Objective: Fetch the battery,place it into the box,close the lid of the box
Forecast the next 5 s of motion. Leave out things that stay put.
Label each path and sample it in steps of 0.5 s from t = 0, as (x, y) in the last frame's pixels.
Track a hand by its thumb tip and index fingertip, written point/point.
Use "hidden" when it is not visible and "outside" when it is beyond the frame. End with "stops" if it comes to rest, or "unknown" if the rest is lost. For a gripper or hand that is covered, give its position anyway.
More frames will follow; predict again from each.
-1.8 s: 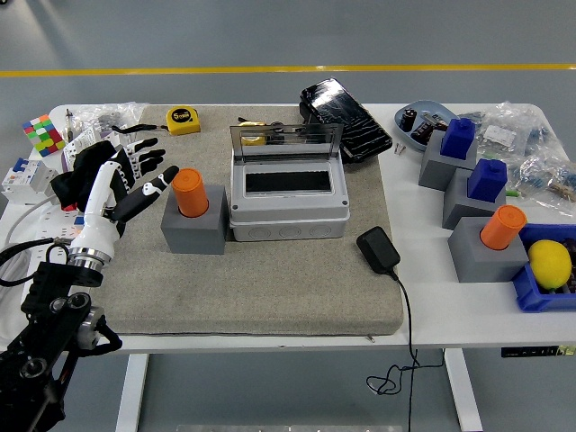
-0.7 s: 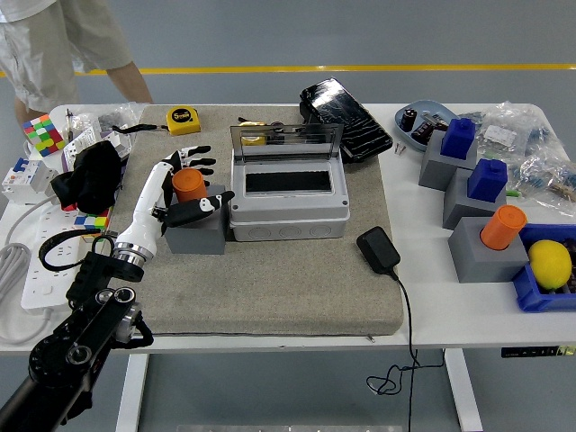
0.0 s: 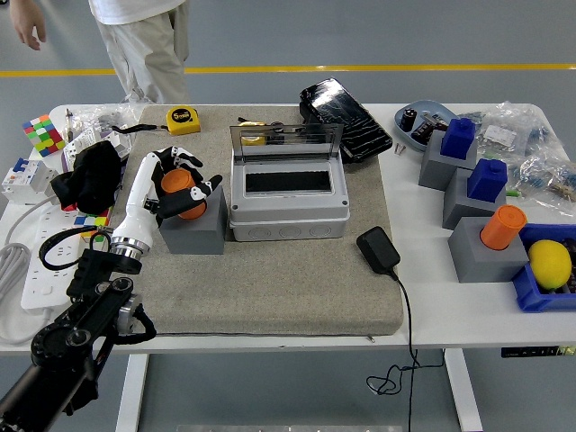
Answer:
orange cylindrical battery: (184, 193) (184, 193) (231, 168) (306, 178) (289, 176) (277, 175) (290, 180) (303, 183) stops
transparent box lid: (286, 142) (286, 142) (286, 142) (286, 142) (286, 142) (286, 142) (286, 139) (285, 141) (286, 142) (287, 150) (288, 163)
white and black robot hand: (220, 177)/(202, 165) (214, 161)/(199, 172) (275, 151)/(256, 160) (353, 193)/(339, 183) (329, 197)/(325, 176) (310, 200)/(317, 168) (315, 201)/(336, 146) (334, 190)/(343, 107) (320, 169)/(317, 99) (327, 184)/(319, 125) (336, 208)/(326, 156)
human hand on the left: (43, 41)/(38, 50) (157, 72)/(158, 85) (147, 51)/(146, 58) (166, 68)/(161, 75) (163, 74)/(159, 81) (161, 79)/(158, 87) (161, 81)/(158, 90) (162, 83)/(159, 91) (164, 84)/(161, 92) (168, 83)/(165, 91) (172, 70)/(169, 77)
human hand on the right: outside (289, 2)/(292, 13) (275, 84)/(284, 105) (271, 123)/(283, 142) (270, 123)/(282, 143) (269, 122)/(281, 144) (268, 121)/(281, 145) (268, 121)/(281, 147) (270, 122)/(282, 148) stops

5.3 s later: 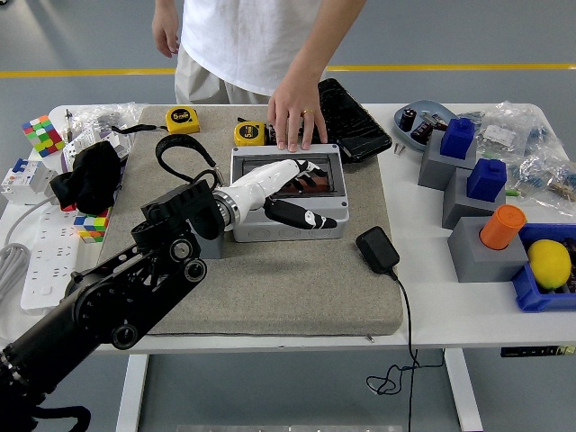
white and black robot hand: (337, 223)/(326, 175) (314, 154)/(301, 104) (134, 80)/(138, 57) (87, 93)/(86, 71) (73, 91)/(71, 70) (66, 86)/(65, 65) (69, 86)/(69, 64) (76, 91)/(77, 69) (79, 91)/(80, 70) stops
human hand on the right: (271, 123)/(282, 148) (199, 90)/(215, 99) outside outside outside outside outside outside outside outside outside

